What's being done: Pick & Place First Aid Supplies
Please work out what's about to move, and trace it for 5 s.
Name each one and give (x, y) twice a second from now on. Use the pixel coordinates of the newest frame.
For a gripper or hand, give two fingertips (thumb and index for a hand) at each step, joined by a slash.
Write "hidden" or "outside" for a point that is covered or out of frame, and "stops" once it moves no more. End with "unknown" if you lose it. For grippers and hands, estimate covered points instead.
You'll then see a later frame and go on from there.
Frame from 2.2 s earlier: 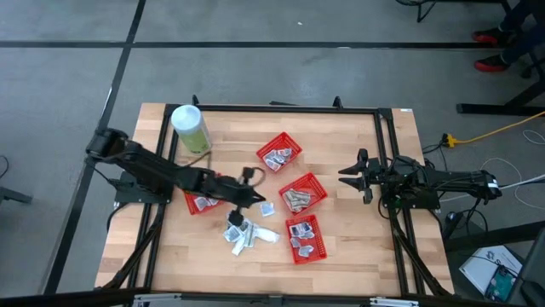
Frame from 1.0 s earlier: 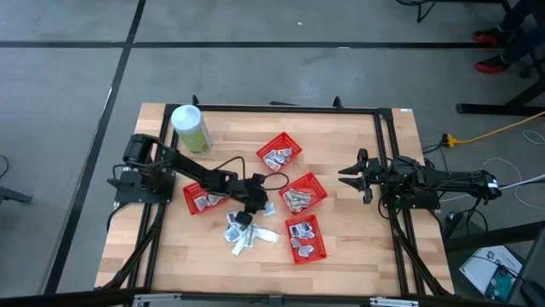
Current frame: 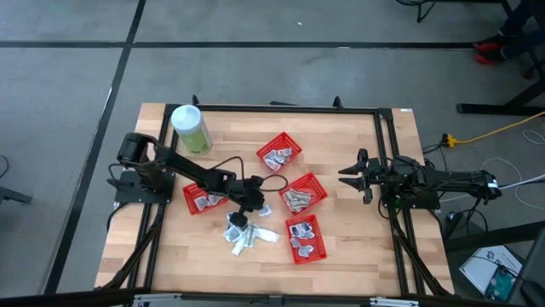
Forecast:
square wipe packet: (264, 210) (263, 203) (248, 195) (233, 187) hidden hidden hidden hidden hidden hidden (211, 184)
robot's left gripper: (263, 209)/(263, 209) (262, 201)/(262, 201) (247, 191)/(247, 191) (230, 185)/(230, 185) (209, 181)/(209, 181) (208, 181)/(208, 181) (209, 177)/(209, 181) (209, 176)/(211, 182) (231, 189)/(230, 195) (245, 215)/(242, 221) (256, 222)/(252, 228)

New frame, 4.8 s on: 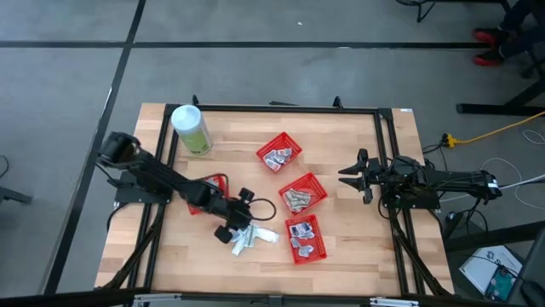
narrow bandage strip: (250, 235) (250, 237) (250, 238) (254, 240) (255, 233) (263, 222) (273, 208) (287, 199) (302, 189) stops
robot's left gripper: (253, 219)/(250, 224) (255, 226)/(252, 231) (253, 230)/(250, 235) (254, 234)/(253, 237) (255, 228)/(255, 228) (262, 215)/(262, 216) (272, 203)/(272, 203) (283, 191)/(283, 191) (302, 183)/(302, 183) (306, 176)/(305, 181) (316, 167)/(316, 174)

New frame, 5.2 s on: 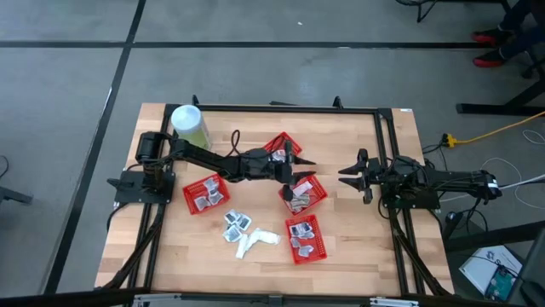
wide white bandage packet: (268, 237) (268, 237) (268, 237) (268, 237) (268, 237) (268, 237) (269, 235) (271, 231) (274, 222) (278, 212) (288, 200)
robot's left gripper: (316, 164)/(316, 171) (315, 171)/(314, 178) (308, 183)/(307, 190) (285, 201)/(284, 207) (268, 213)/(266, 220) (273, 235)/(269, 241) (274, 236)/(272, 241) (276, 232)/(276, 232) (280, 226)/(280, 226) (282, 214)/(282, 214) (290, 204)/(290, 204)

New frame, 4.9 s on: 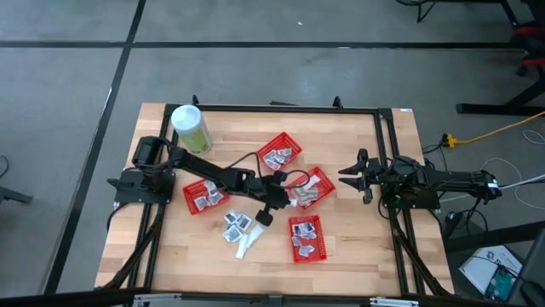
wide white bandage packet: (285, 200) (298, 197) (305, 194) stops
robot's left gripper: (290, 203)/(290, 204) (298, 203)/(298, 203) (309, 194)/(309, 194) (308, 187)/(307, 191) (304, 188)/(302, 193) (289, 204)/(287, 210) (259, 222)/(257, 227) (262, 227)/(259, 233) (264, 219)/(262, 225) (257, 218)/(255, 223) (252, 215)/(250, 220)

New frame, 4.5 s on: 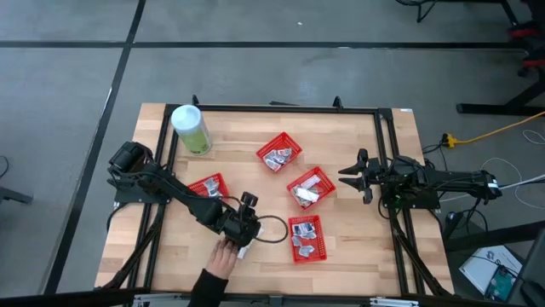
human hand: (236, 252)/(235, 243) (232, 251)/(231, 243) (229, 251)/(228, 243) (228, 255)/(225, 246) (228, 259)/(222, 248) (227, 262)/(220, 251) outside outside outside outside outside
robot's left gripper: (257, 218)/(255, 223) (252, 215)/(250, 220) (253, 220)/(250, 225) (258, 220)/(256, 225) (247, 231)/(245, 238) (245, 225)/(243, 234) (247, 224)/(245, 232) (249, 216)/(249, 225) (253, 214)/(254, 222) (250, 207)/(251, 215) (240, 210)/(240, 219)

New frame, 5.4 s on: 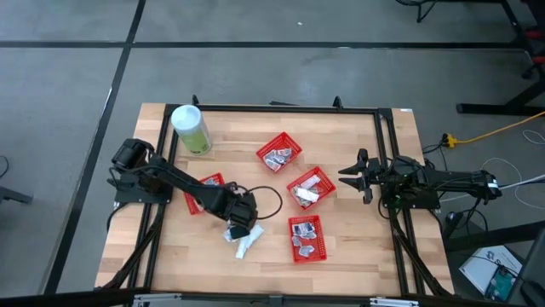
robot's left gripper: (242, 207)/(244, 215) (238, 205)/(242, 212) (239, 211)/(242, 218) (241, 213)/(244, 220) (240, 218)/(243, 224) (244, 220)/(244, 221) (248, 214)/(248, 214) (254, 209)/(254, 209) (260, 212)/(260, 214) (261, 215)/(260, 222) (261, 218)/(260, 218)

